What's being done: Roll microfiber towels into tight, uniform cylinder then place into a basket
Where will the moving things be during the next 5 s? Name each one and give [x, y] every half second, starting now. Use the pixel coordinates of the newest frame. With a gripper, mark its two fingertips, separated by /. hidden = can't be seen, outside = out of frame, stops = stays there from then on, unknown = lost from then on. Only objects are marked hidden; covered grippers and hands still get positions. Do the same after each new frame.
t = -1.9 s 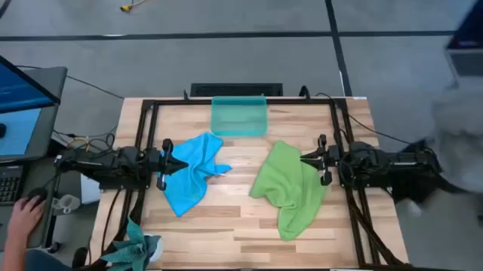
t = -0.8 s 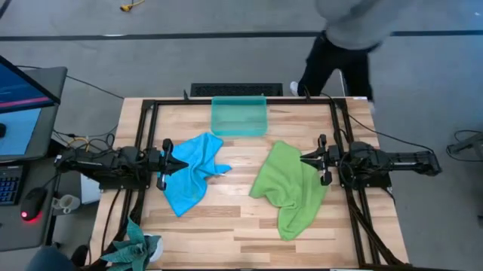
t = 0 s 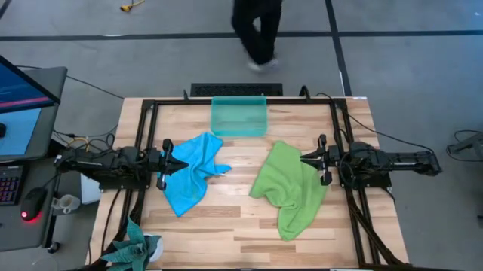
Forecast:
yellow power cord: [131, 5] [131, 5] [131, 5] [131, 5] [131, 5] [127, 4] [123, 3] stops
robot's left gripper: [189, 165]/[189, 165] [189, 165]/[189, 165] [189, 165]/[189, 165] [189, 165]/[189, 165] [189, 165]/[189, 165] [189, 167]/[188, 170] [187, 155]/[186, 166] [184, 146]/[183, 158] [197, 169]/[196, 179] [192, 193]/[191, 203] [186, 205]/[185, 215]

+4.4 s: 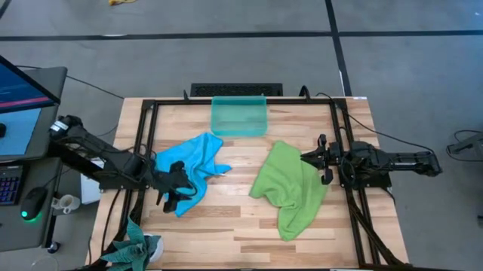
blue microfiber towel: [190, 171] [190, 171] [190, 171] [190, 171] [191, 170] [191, 171] [194, 177] [197, 183] [199, 188] stops
robot's left gripper: [193, 190]/[192, 199] [187, 203]/[186, 213] [182, 208]/[182, 217] [184, 205]/[185, 214] [190, 204]/[190, 204] [190, 214]/[190, 214] [184, 225]/[184, 225] [190, 220]/[190, 220] [189, 206]/[189, 206] stops
robot's right gripper: [300, 159]/[300, 156] [302, 157]/[301, 154] [302, 157]/[302, 154] [302, 157]/[302, 154] [304, 155]/[303, 152] [304, 153]/[304, 149] [295, 161]/[294, 158] [279, 171]/[279, 167] [271, 175]/[270, 171] [259, 183]/[258, 179] [247, 194]/[244, 184]

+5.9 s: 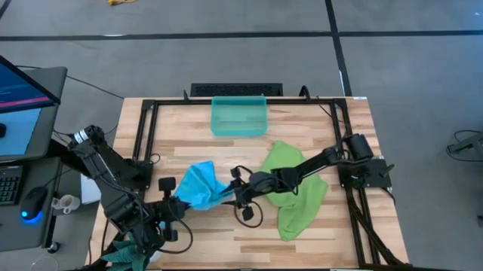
robot's left gripper: [192, 205]/[192, 205] [196, 198]/[196, 198] [198, 193]/[198, 193] [192, 194]/[192, 194] [185, 186]/[185, 186] [184, 186]/[184, 186] [184, 187]/[184, 187] [184, 187]/[184, 187] [183, 188]/[183, 188] [185, 184]/[185, 184] [187, 181]/[187, 181]
robot's right gripper: [222, 204]/[219, 195] [222, 201]/[219, 192] [228, 201]/[226, 193] [232, 201]/[230, 193] [234, 202]/[232, 195] [239, 203]/[237, 196] [242, 206]/[240, 200] [241, 208]/[240, 201] [238, 211]/[237, 205] [233, 214]/[232, 204] [231, 212]/[230, 201]

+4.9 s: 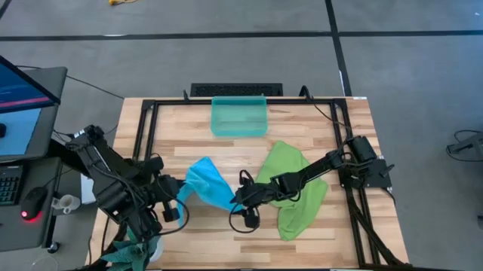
blue microfiber towel: [205, 187] [206, 186] [208, 184] [208, 183] [207, 185] [208, 187] [210, 183] [209, 166] [213, 159] [215, 161] [218, 164]
robot's left gripper: [186, 181]/[186, 181] [189, 177]/[189, 177] [190, 174]/[190, 174] [190, 175]/[190, 175] [189, 177]/[189, 177] [182, 188]/[182, 188] [179, 183]/[179, 183] [178, 150]/[178, 150] [175, 162]/[175, 162] [178, 143]/[178, 143] [176, 152]/[176, 152]
robot's right gripper: [231, 214]/[230, 203] [232, 210]/[231, 199] [235, 209]/[235, 200] [237, 210]/[237, 204] [241, 206]/[241, 206] [244, 197]/[244, 197] [248, 170]/[248, 169] [251, 137]/[251, 137] [250, 156]/[250, 156] [253, 137]/[253, 137] [253, 157]/[253, 157]

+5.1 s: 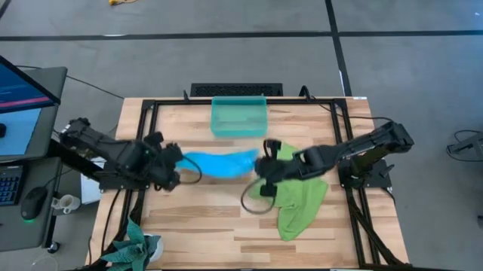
blue microfiber towel: [218, 164] [214, 183] [215, 189] [216, 192] [216, 193] [216, 195] [215, 198] stops
robot's left gripper: [176, 159]/[176, 159] [170, 191]/[170, 191] [171, 194]/[171, 194] [169, 198]/[169, 198] [170, 198]/[170, 198] [174, 195]/[174, 195] [168, 203]/[168, 203] [165, 206]/[165, 206] [170, 203]/[170, 203] [168, 193]/[168, 193] [166, 191]/[166, 191]
robot's right gripper: [253, 167]/[253, 167] [255, 200]/[255, 200] [255, 199]/[255, 199] [268, 214]/[268, 214] [265, 210]/[265, 210] [264, 211]/[264, 211] [266, 228]/[267, 228] [257, 237]/[257, 236] [259, 223]/[259, 222] [257, 207]/[257, 207] [248, 200]/[248, 200]

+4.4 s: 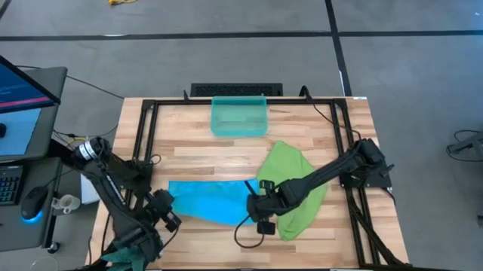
robot's left gripper: [171, 197]/[171, 197] [167, 190]/[167, 190] [166, 189]/[166, 189] [169, 185]/[169, 185] [166, 187]/[167, 187] [165, 185]/[168, 188] [165, 184]/[170, 188] [177, 192]/[181, 197] [189, 188]/[193, 194] [198, 183]/[202, 188] [203, 173]/[207, 179]
robot's right gripper: [257, 210]/[257, 209] [251, 198]/[251, 198] [254, 197]/[254, 196] [254, 190]/[254, 189] [254, 190]/[254, 189] [252, 186]/[252, 186] [252, 187]/[252, 187] [250, 189]/[250, 182] [262, 181]/[263, 174] [284, 175]/[284, 170] [299, 169]/[299, 167]

